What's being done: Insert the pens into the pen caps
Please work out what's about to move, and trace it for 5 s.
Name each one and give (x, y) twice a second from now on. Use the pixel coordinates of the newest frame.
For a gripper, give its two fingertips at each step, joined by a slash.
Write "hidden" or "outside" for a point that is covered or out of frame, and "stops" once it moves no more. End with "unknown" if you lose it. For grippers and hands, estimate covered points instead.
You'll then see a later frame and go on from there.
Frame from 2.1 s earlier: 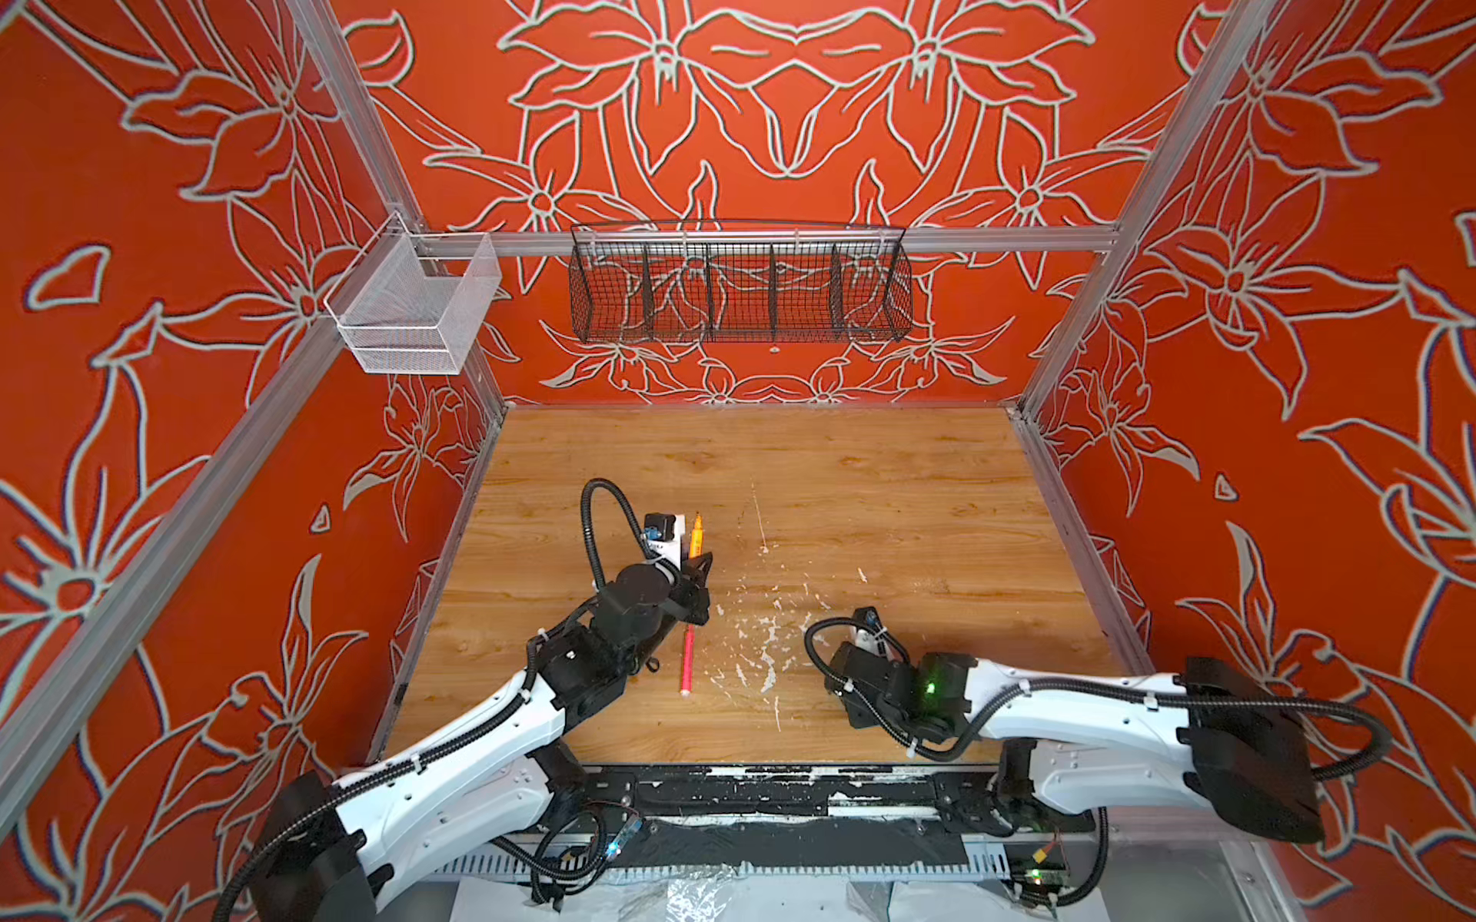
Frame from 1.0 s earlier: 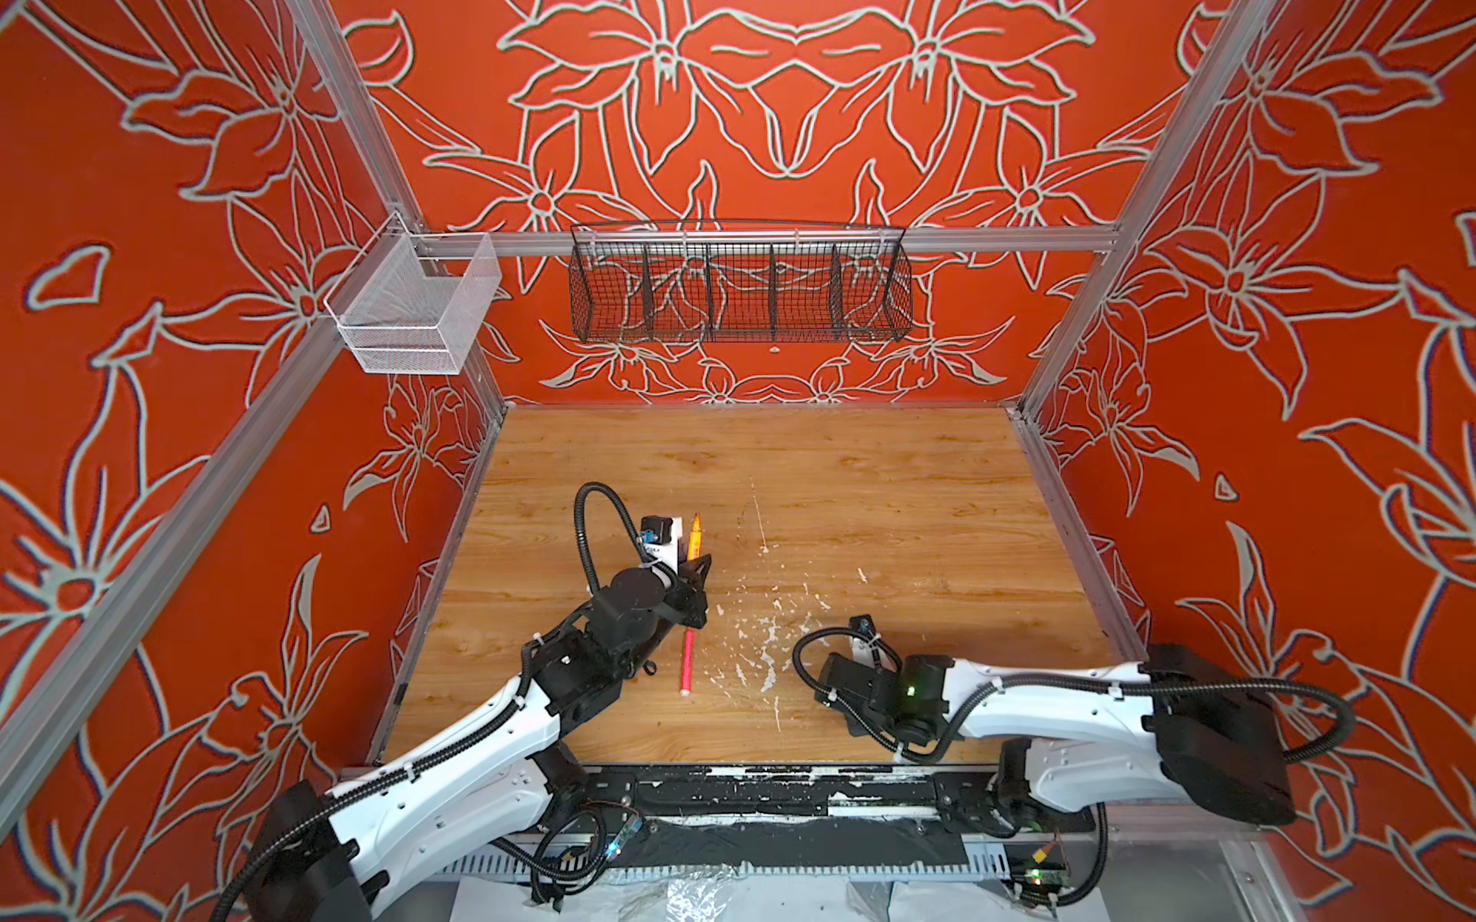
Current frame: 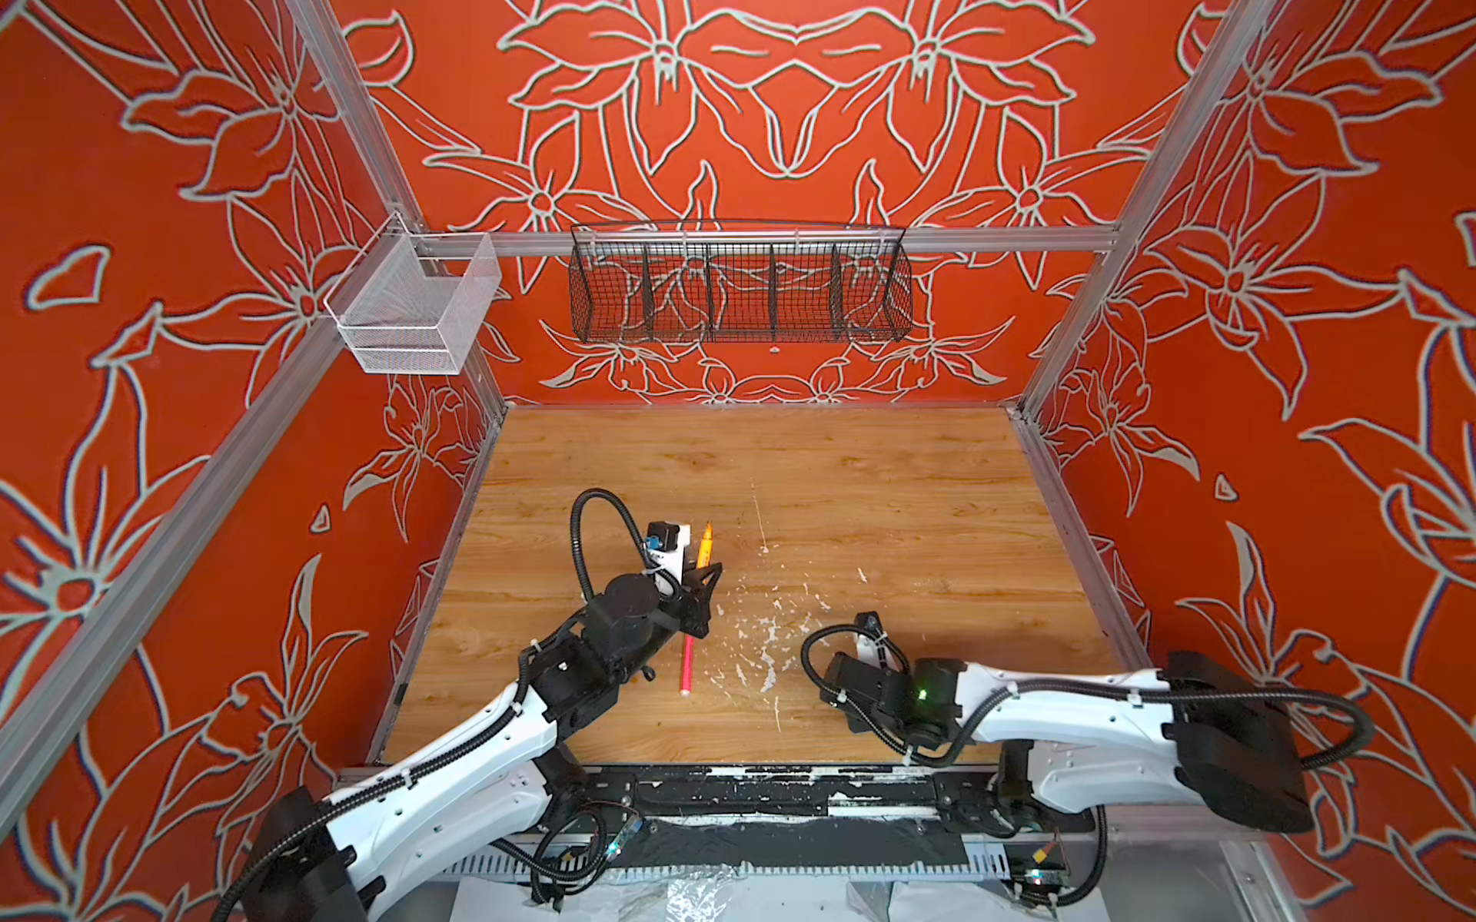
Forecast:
orange pen: (703, 560) (722, 572) (727, 577) (729, 579) stops
translucent orange-tinted pen cap: hidden (837, 592) (785, 550) (754, 528) (744, 521) (739, 531) (738, 545) stops
left gripper: (697, 565)/(717, 565) (717, 579)/(740, 579) (723, 584)/(746, 585) (724, 585)/(747, 588) stops
right gripper: (828, 694)/(835, 682) (835, 595)/(839, 585) (781, 551)/(788, 542) (752, 528)/(759, 519) (741, 521)/(748, 512) (736, 531)/(743, 522) (735, 545)/(743, 536) (733, 560)/(743, 551) (743, 590)/(761, 576) (738, 526)/(754, 516) (729, 533)/(743, 524)

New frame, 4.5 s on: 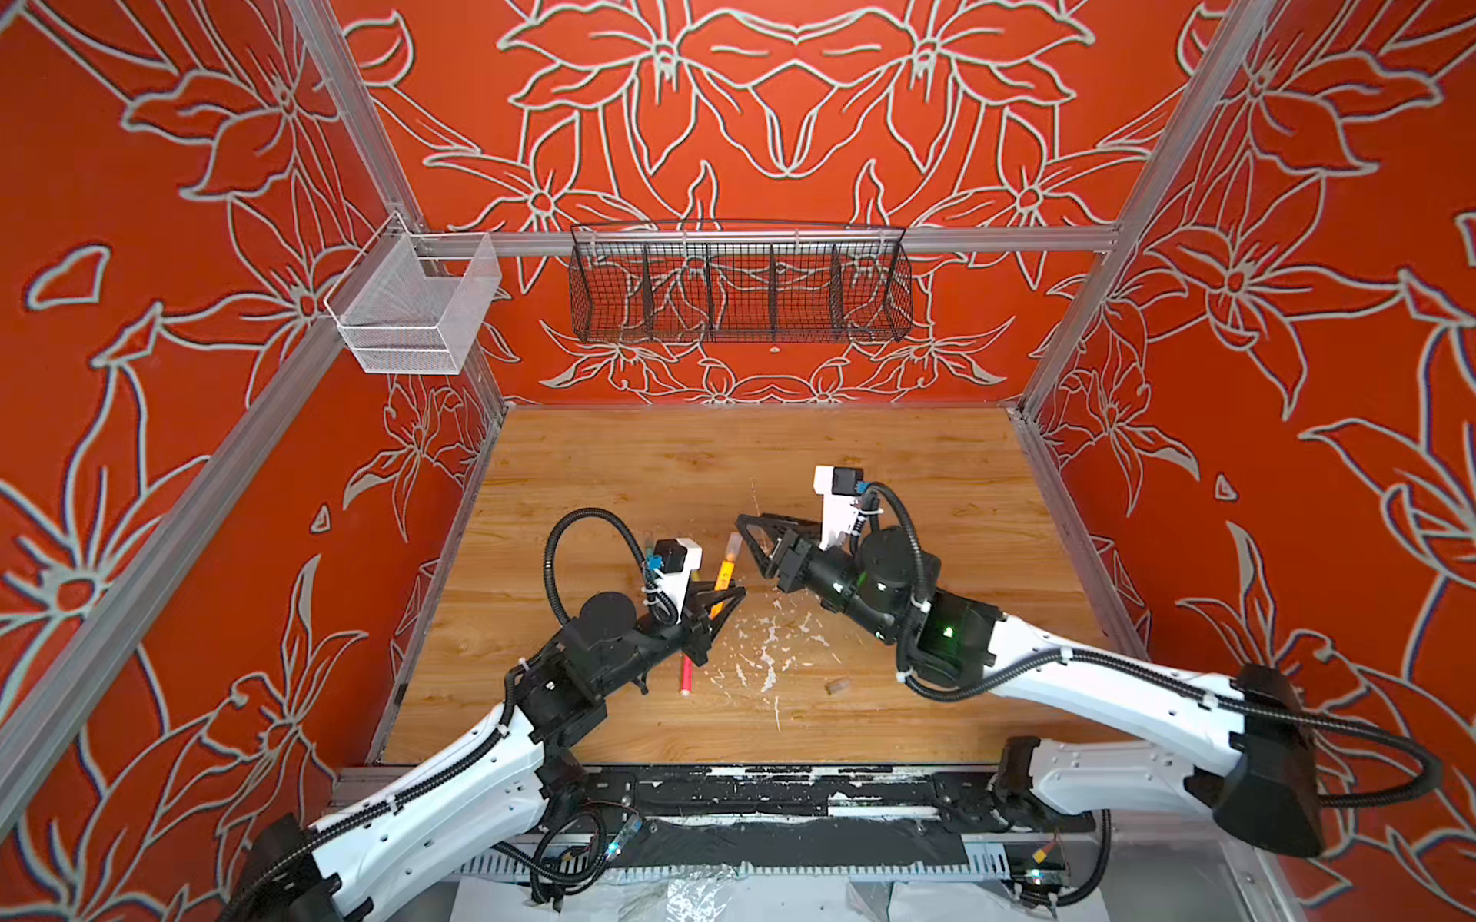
translucent orange-tinted pen cap: (733, 544) (736, 548) (746, 548) (763, 543) (766, 549) hidden hidden hidden hidden hidden hidden
left gripper: (720, 590)/(743, 592) (721, 594)/(744, 597) (728, 591)/(751, 594) (742, 583)/(765, 589) (740, 589)/(762, 595) (729, 586)/(749, 589) (717, 583)/(735, 584) (709, 583)/(726, 583) (707, 585)/(726, 585) (701, 595)/(725, 595) (691, 620)/(717, 620)
right gripper: (738, 526)/(754, 516) (729, 533)/(743, 524) (732, 533)/(744, 524) (752, 526)/(764, 517) (780, 542)/(791, 530) (837, 559)/(848, 540) (895, 577)/(904, 550) (940, 594)/(951, 561) (955, 604)/(969, 569) stops

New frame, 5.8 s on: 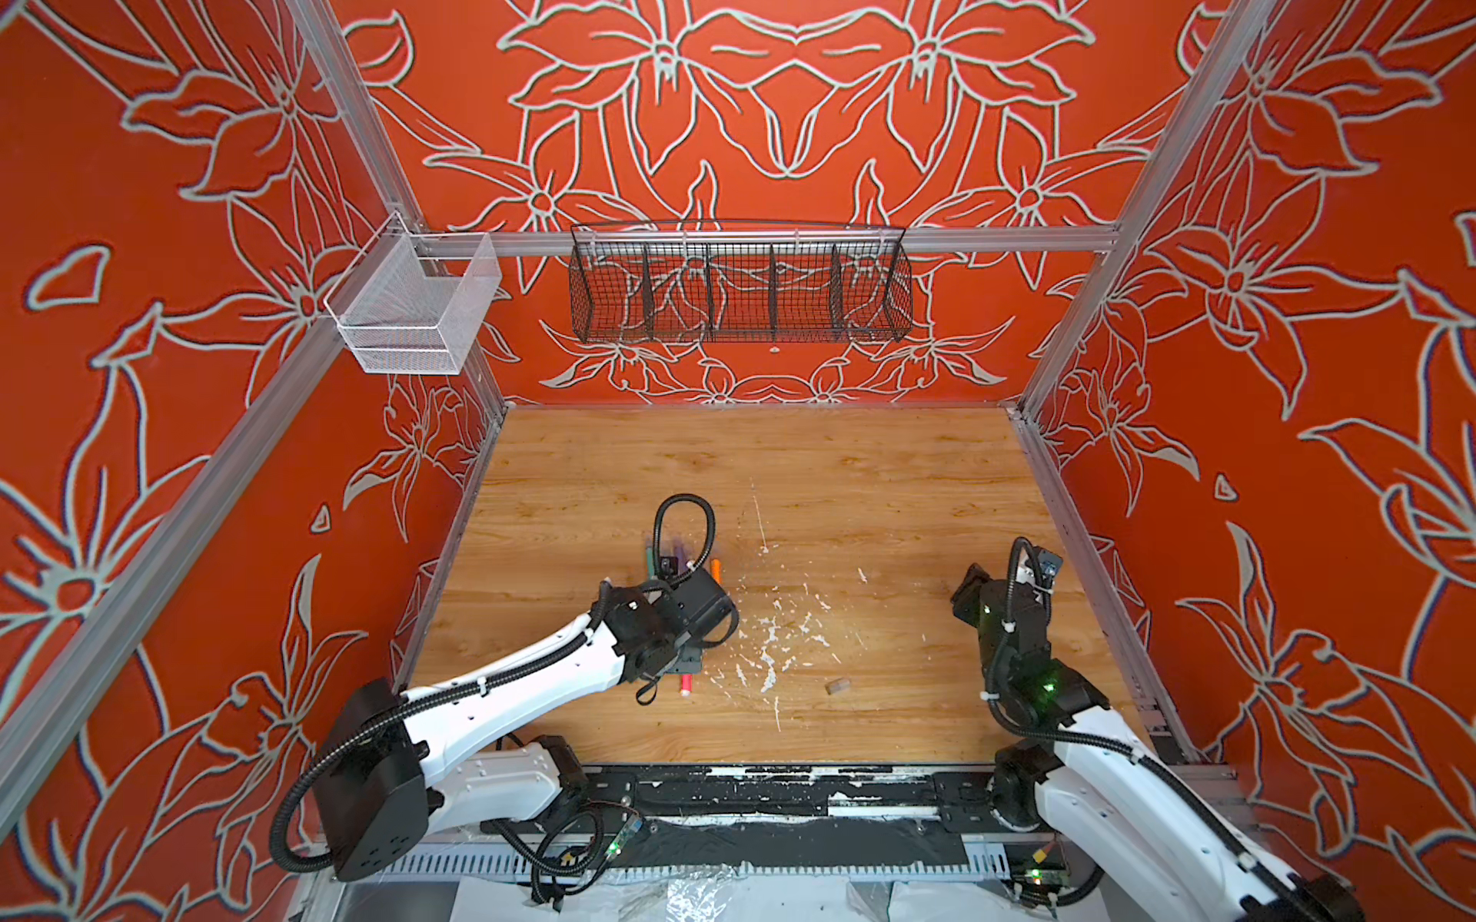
pink pen: (687, 657) (687, 657) hidden hidden hidden hidden (754, 574) (773, 579) (792, 590) (800, 609) (798, 609)
left gripper: (673, 659)/(703, 659) (673, 664)/(703, 664) (677, 662)/(703, 662) (680, 661)/(700, 661) (683, 659)/(697, 659) (717, 627)/(731, 629) (738, 590)/(754, 595) (761, 584)/(779, 592) (781, 590)/(799, 599) (791, 604)/(809, 613) (790, 605)/(809, 616)
right gripper: (955, 604)/(971, 567) (955, 604)/(971, 567) (955, 604)/(971, 567) (955, 604)/(971, 567) (955, 604)/(971, 567) (955, 606)/(969, 572) (901, 560)/(913, 547) (842, 567)/(858, 558) (803, 580)/(820, 571) (803, 579)/(816, 569) (793, 585)/(807, 574)

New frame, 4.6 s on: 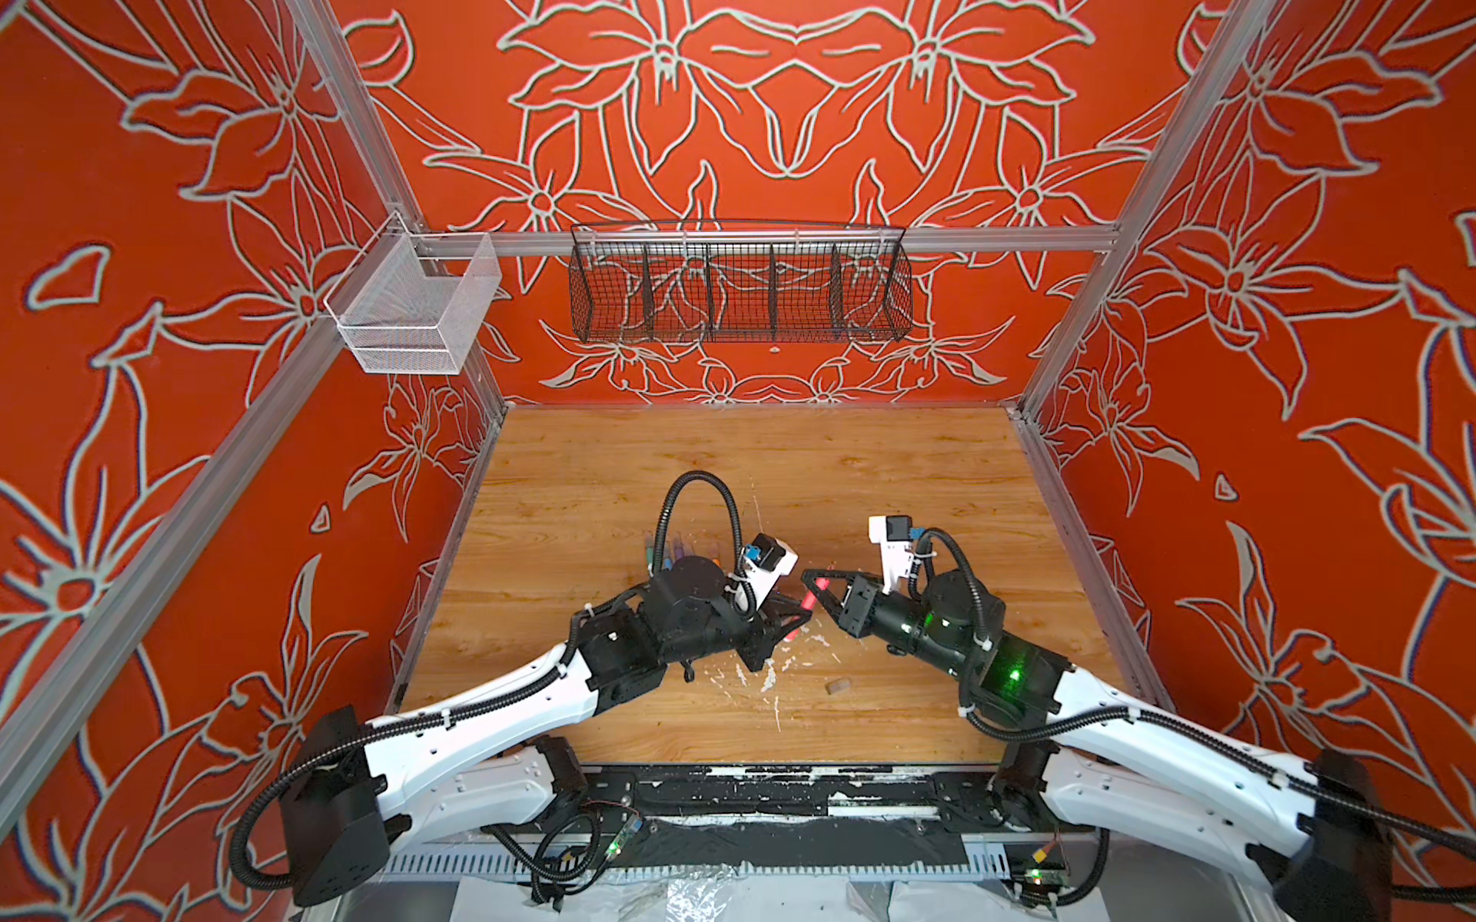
pink pen: (800, 609) (797, 609) (793, 609) (786, 593) (734, 562) (720, 552) stops
left gripper: (791, 604)/(809, 613) (790, 605)/(808, 617) (789, 606)/(807, 620) (783, 597)/(803, 605) (728, 567)/(747, 568) (713, 556)/(733, 556) stops
right gripper: (803, 579)/(816, 569) (791, 587)/(805, 575) (779, 595)/(793, 581) (804, 593)/(818, 583) (830, 635)/(844, 627) (835, 684)/(849, 672) (822, 694)/(838, 678) (802, 686)/(818, 670) (800, 688)/(814, 672) stops

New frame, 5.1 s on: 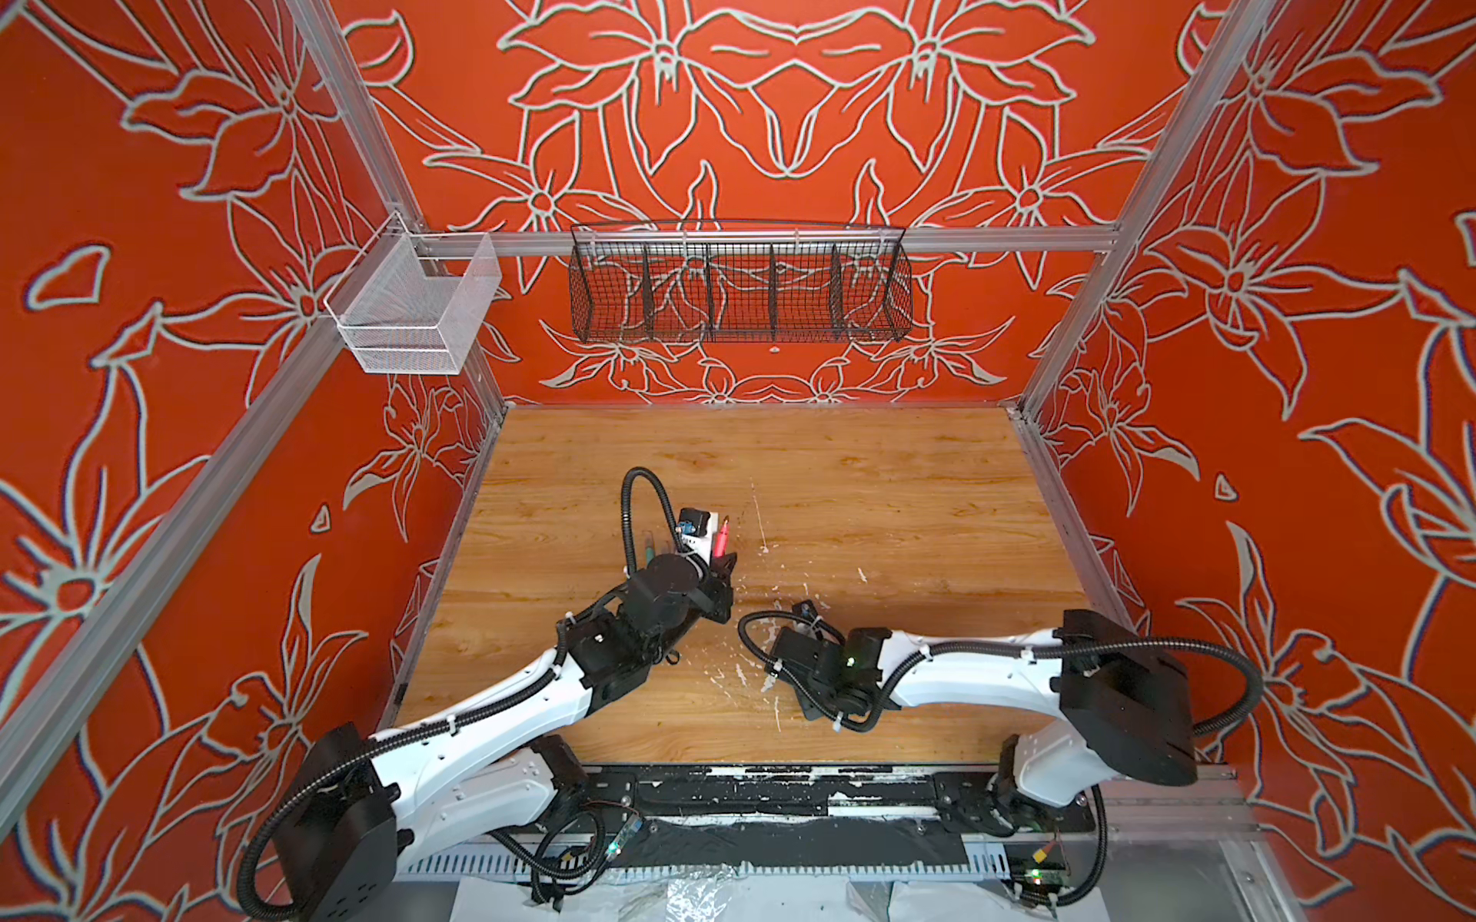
pink pen: (720, 551) (720, 551) (722, 559) (729, 581) (736, 588) stops
translucent pink-tinted pen cap: hidden hidden hidden (809, 558) (773, 535) (759, 535) (756, 539) (754, 552) stops
left gripper: (713, 556)/(733, 556) (714, 556)/(735, 556) (719, 563)/(740, 563) (729, 581)/(752, 583) (738, 588)/(761, 590) (738, 588)/(761, 590) (738, 590)/(761, 592) (737, 596)/(760, 600) stops
right gripper: (800, 694)/(809, 682) (799, 691)/(808, 679) (801, 652)/(809, 641) (807, 558)/(812, 549) (770, 532)/(777, 523) (756, 530)/(763, 521) (754, 535)/(761, 526) (750, 549)/(758, 540) (746, 569)/(757, 559) (747, 594)/(763, 580) (746, 583)/(768, 565)

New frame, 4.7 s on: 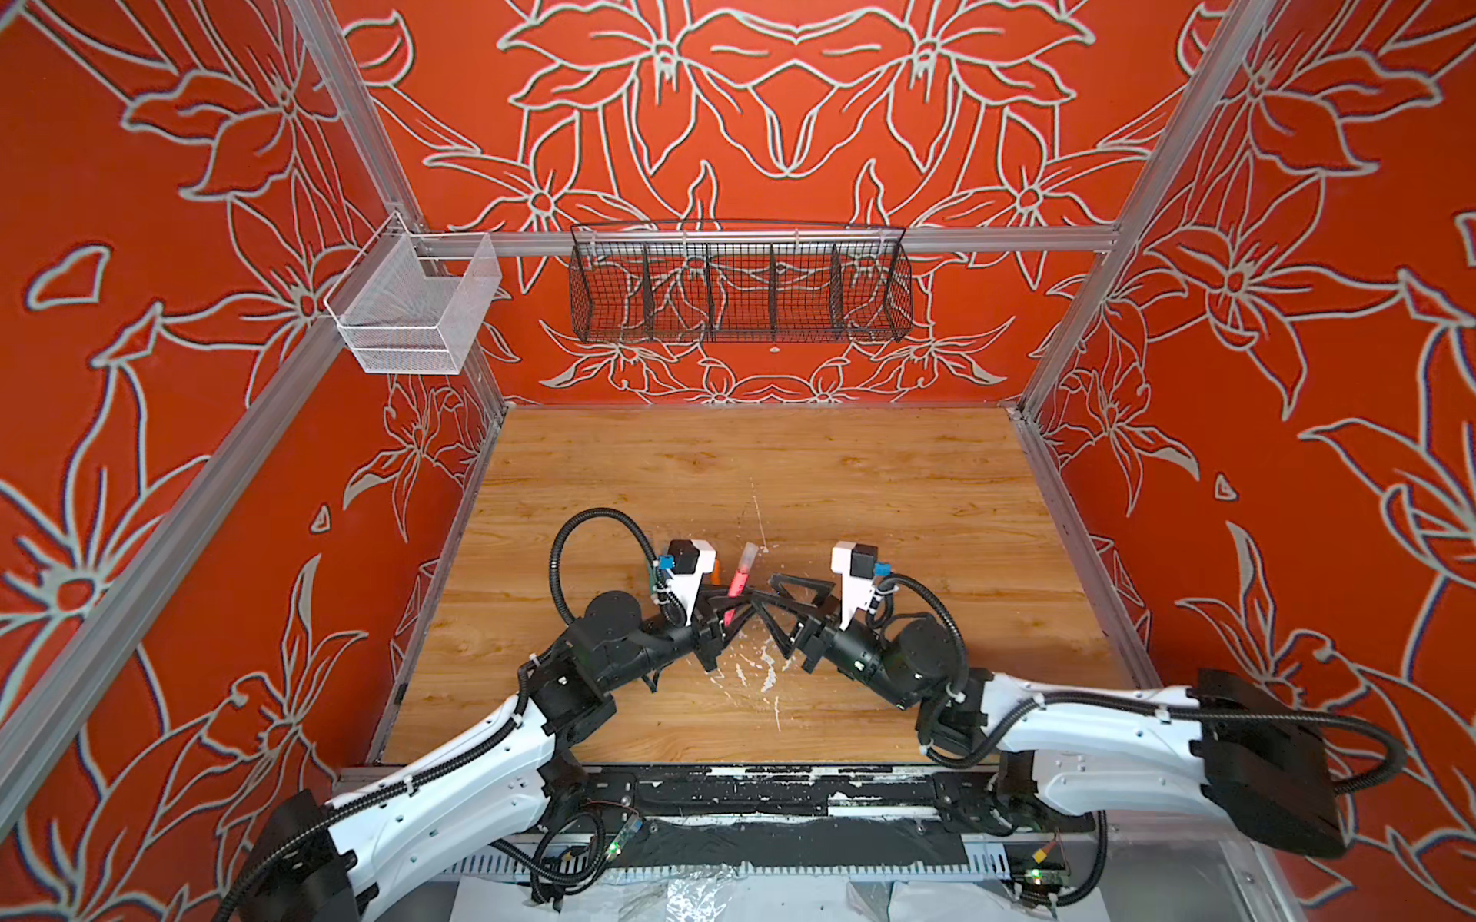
pink pen: (733, 595) (733, 595) (733, 595) (738, 600) (751, 595) (755, 582) (745, 568) (731, 552) (722, 542) hidden hidden
translucent pink-tinted pen cap: (747, 556) (747, 556) (747, 556) (754, 561) (768, 557) (775, 547) (762, 534) (741, 517) (729, 507) hidden hidden
left gripper: (729, 597)/(752, 602) (730, 597)/(753, 600) (731, 597)/(754, 599) (737, 602)/(761, 606) (748, 594)/(772, 601) (750, 580)/(773, 589) (741, 567)/(764, 573) (726, 551)/(749, 552) (722, 549)/(744, 548) (735, 569)/(752, 570) (747, 588)/(761, 592)
right gripper: (752, 599)/(775, 579) (743, 572)/(763, 557) (733, 544)/(752, 535) (739, 550)/(752, 541) (757, 542)/(769, 532) (766, 528)/(777, 519) (778, 556)/(792, 543) (798, 606)/(818, 588) (819, 633)/(845, 615) (844, 627)/(877, 613) (870, 620)/(909, 611)

